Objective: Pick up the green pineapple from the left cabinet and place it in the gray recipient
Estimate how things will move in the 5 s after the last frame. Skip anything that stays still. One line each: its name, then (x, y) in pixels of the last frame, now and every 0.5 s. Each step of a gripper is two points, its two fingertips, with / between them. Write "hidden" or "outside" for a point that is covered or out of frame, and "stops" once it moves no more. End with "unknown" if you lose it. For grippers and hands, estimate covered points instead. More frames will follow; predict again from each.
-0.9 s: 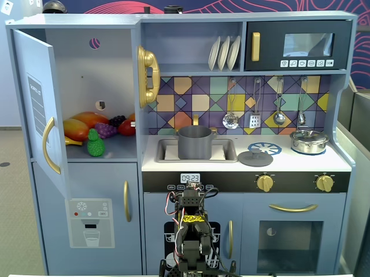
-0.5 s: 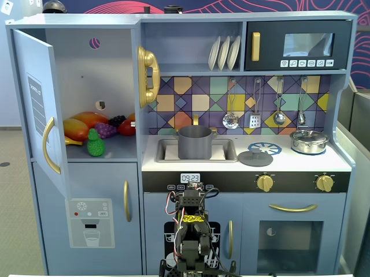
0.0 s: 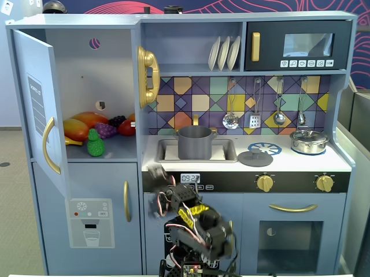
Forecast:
green toy pineapple: (95, 143) (95, 143) (95, 143) (95, 143) (95, 142) (95, 138) (101, 128) (183, 104) hidden hidden hidden
black robot gripper: (149, 195)/(153, 193) (121, 175)/(126, 173) (94, 155)/(100, 153) (86, 150)/(102, 147) (80, 147)/(102, 143) (83, 142)/(102, 138) (90, 131)/(109, 126) (173, 104)/(191, 106) (187, 122)/(203, 124) (173, 124)/(199, 124) (179, 132)/(195, 132)

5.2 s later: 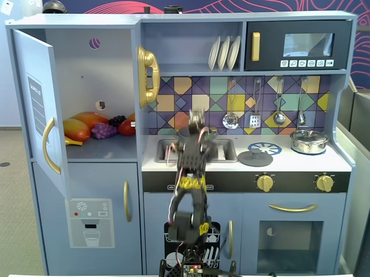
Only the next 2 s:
black robot gripper: (187, 137)/(194, 137) (191, 190)/(195, 190) (190, 200)/(194, 200) (190, 192)/(193, 192) (190, 191)/(194, 191)

